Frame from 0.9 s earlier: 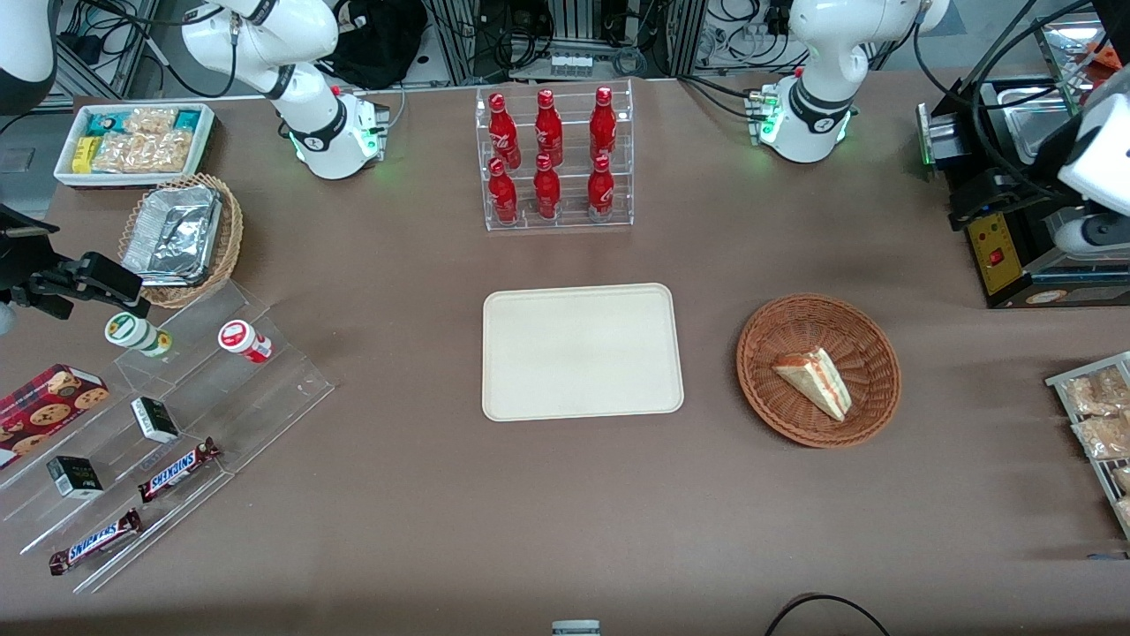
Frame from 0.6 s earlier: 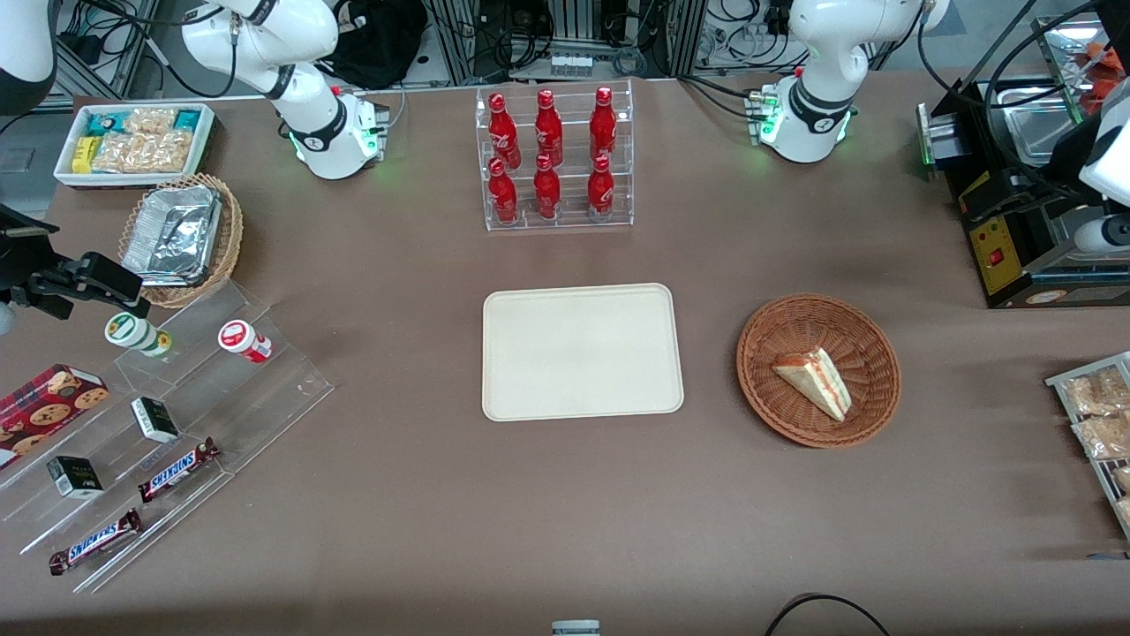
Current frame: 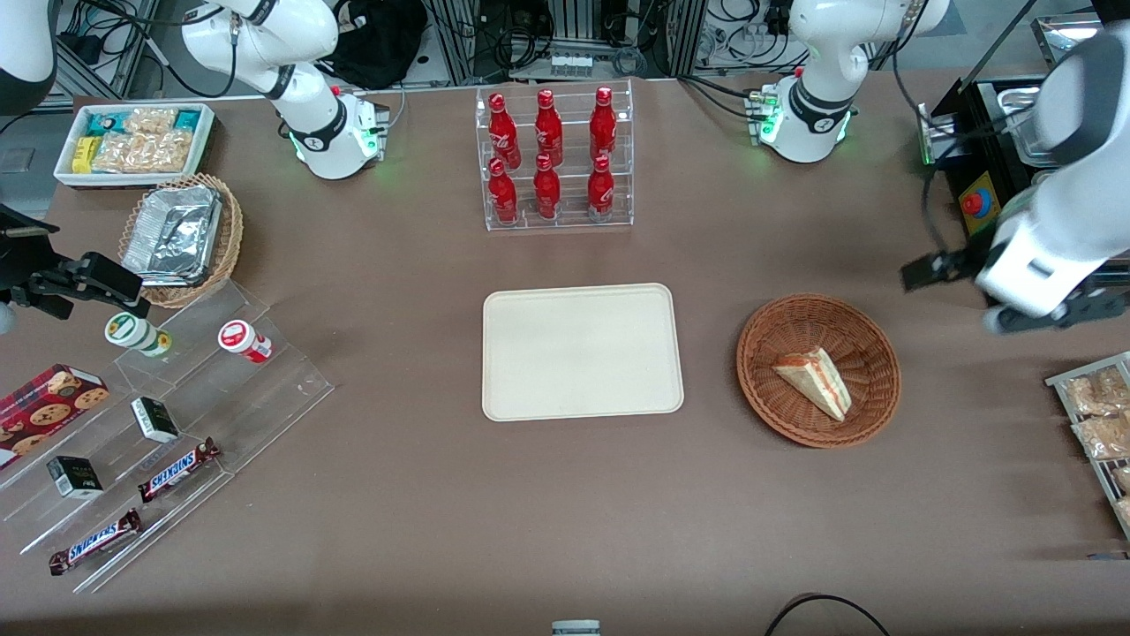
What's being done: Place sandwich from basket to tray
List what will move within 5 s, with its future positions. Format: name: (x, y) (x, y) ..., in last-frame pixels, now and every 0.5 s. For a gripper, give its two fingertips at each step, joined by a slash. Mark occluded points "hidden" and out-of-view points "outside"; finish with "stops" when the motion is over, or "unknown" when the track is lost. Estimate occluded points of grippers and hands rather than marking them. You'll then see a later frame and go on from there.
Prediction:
triangular sandwich: (816, 382) (816, 382) (816, 382) (816, 382) (816, 382) (821, 378) (750, 368) (645, 360) (592, 356) (579, 352) (576, 352)
gripper: (908, 283)/(974, 272) (843, 349)/(887, 321) (813, 363)/(845, 328) (805, 374)/(835, 340) (796, 378)/(819, 352) (812, 370)/(821, 360) (752, 341)/(760, 336) (614, 323)/(622, 320) (581, 334)/(588, 332) (571, 330)/(580, 328) (549, 335)/(590, 329)

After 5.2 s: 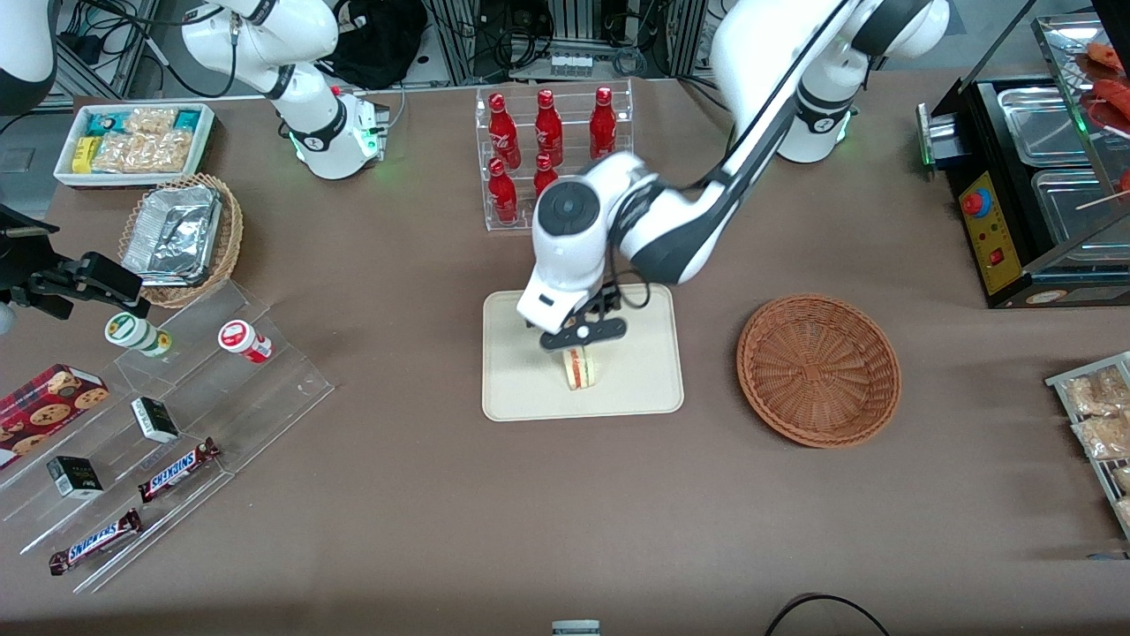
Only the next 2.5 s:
gripper: (549, 328)/(599, 317) (665, 297)/(721, 267) (821, 232)/(888, 201) (927, 182)/(1005, 167) (960, 171)/(1040, 167) (954, 187)/(1032, 183)

